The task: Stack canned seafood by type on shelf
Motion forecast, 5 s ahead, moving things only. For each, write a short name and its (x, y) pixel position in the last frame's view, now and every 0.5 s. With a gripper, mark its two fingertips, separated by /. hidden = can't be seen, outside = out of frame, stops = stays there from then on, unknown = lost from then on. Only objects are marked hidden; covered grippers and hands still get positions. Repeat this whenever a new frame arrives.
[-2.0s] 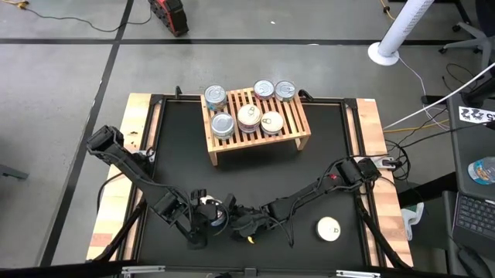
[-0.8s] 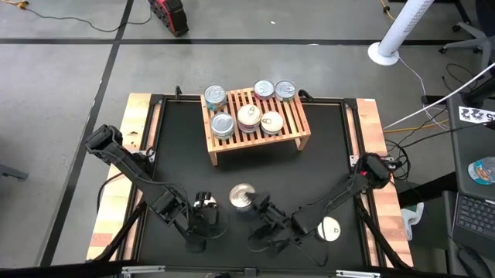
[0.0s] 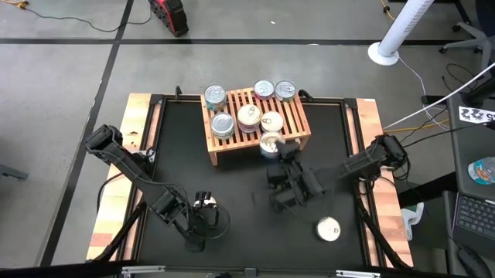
blue-label pull-tab can: (271, 144) (275, 122) (272, 117) stops
right gripper: (261, 150)/(282, 143) (264, 127)/(285, 122) (261, 122)/(283, 118) stops

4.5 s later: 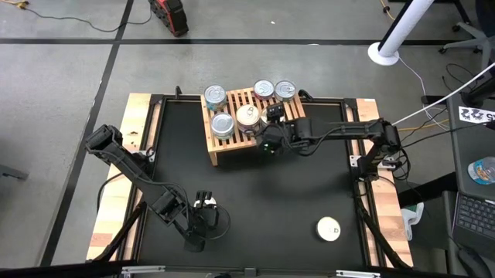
blue-label pull-tab can: (206, 206) (206, 206) (206, 206) (206, 206) (206, 206) (206, 206) (206, 206) (206, 206) (206, 205) (208, 203) (217, 198)
left gripper: (217, 204)/(214, 229) (217, 204)/(214, 229) (217, 204)/(214, 229) (208, 206)/(214, 227) (200, 208)/(214, 225) (195, 208)/(215, 221) (194, 206)/(215, 217) (194, 205)/(214, 215) (196, 203)/(214, 214) (199, 200)/(216, 211) (208, 195)/(224, 208)
right gripper: (261, 121)/(283, 120) (259, 121)/(285, 120) (258, 120)/(286, 120) (257, 126)/(285, 124) (257, 131)/(284, 127) (254, 180)/(267, 166) (255, 215)/(256, 197) (254, 223)/(252, 205) (250, 222)/(248, 204) (245, 220)/(243, 204) (241, 215)/(238, 200)

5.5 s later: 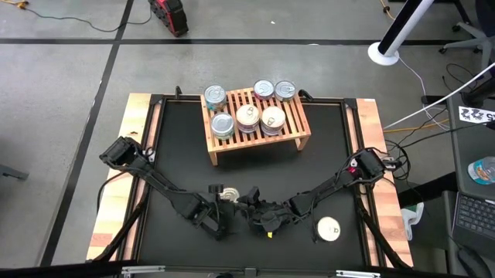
blue-label pull-tab can: (229, 198) (235, 198) (238, 199) (242, 203) (246, 204) (258, 194) (273, 174) (287, 148) (300, 123) (295, 120) (295, 114)
left gripper: (221, 194)/(235, 208) (228, 193)/(240, 207) (231, 194)/(242, 208) (237, 195)/(244, 213) (240, 195)/(244, 217) (236, 191)/(238, 215) (229, 187)/(231, 212) (228, 185)/(230, 210) stops
right gripper: (237, 212)/(234, 198) (236, 212)/(235, 196) (235, 212)/(238, 195) (238, 212)/(244, 196) (241, 213)/(252, 198) (251, 203)/(266, 190) (266, 182)/(282, 171) (278, 155)/(296, 146) (291, 128)/(310, 121) (285, 125)/(305, 118) (285, 120)/(306, 114)

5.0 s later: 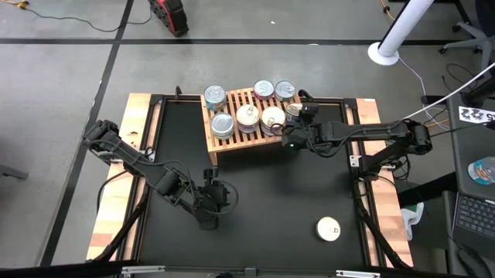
pink-label pull-tab can: (328, 229) (328, 229) (328, 229) (328, 229) (328, 229) (328, 229) (328, 229) (328, 229) (327, 228) (326, 221) (325, 215)
left gripper: (227, 184)/(228, 208) (227, 184)/(228, 208) (227, 184)/(228, 208) (227, 184)/(228, 208) (227, 184)/(228, 208) (227, 184)/(228, 208) (233, 188)/(233, 212) (245, 197)/(242, 221) stops
right gripper: (285, 120)/(306, 114) (284, 120)/(305, 115) (284, 121)/(305, 116) (283, 122)/(306, 117) (283, 125)/(309, 119) (291, 137)/(314, 130) (298, 199)/(320, 193) (314, 225)/(340, 225) (316, 225)/(340, 229) (316, 220)/(337, 223) (314, 214)/(335, 217)

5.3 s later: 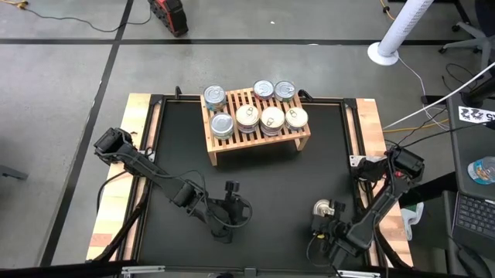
pink-label pull-tab can: (324, 211) (309, 210) (294, 209) (276, 205) (268, 204) stops
left gripper: (248, 198)/(244, 222) (258, 205)/(252, 226) (267, 211)/(259, 229) (269, 208)/(262, 226) (267, 203)/(261, 223) (267, 200)/(262, 222) (267, 199)/(265, 221) stops
right gripper: (313, 210)/(334, 214) (299, 213)/(319, 210) (285, 215)/(303, 205) (271, 214)/(281, 198) (266, 215)/(271, 196) (265, 215)/(269, 197) (265, 215)/(269, 197) (264, 216)/(268, 198) (264, 218)/(265, 197) (267, 219)/(266, 196) (274, 217)/(273, 195)

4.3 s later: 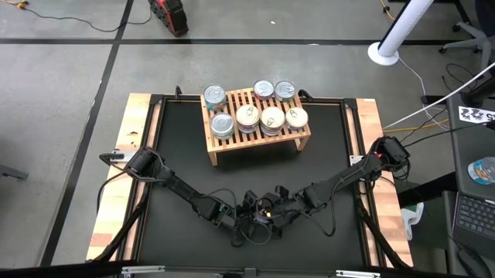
pink-label pull-tab can: (265, 207) (266, 207) (268, 208) (271, 210) (272, 211) (273, 212) (273, 213) (274, 213) (279, 206) (288, 178) (295, 138)
left gripper: (268, 199)/(265, 217) (269, 199)/(266, 217) (270, 199)/(267, 218) (272, 202)/(270, 219) (273, 202)/(271, 220) (273, 203)/(271, 221) (274, 203)/(271, 222) (275, 202)/(271, 223) (271, 200)/(265, 223) (255, 195)/(246, 216) (247, 191)/(237, 212)
right gripper: (265, 219)/(264, 196) (271, 217)/(270, 195) (278, 215)/(277, 194) (278, 221)/(277, 199) (278, 221)/(277, 200) (274, 222)/(274, 201) (271, 222)/(271, 203) (272, 221)/(272, 203) (277, 215)/(279, 197) (283, 187)/(292, 171) (286, 144)/(303, 134)

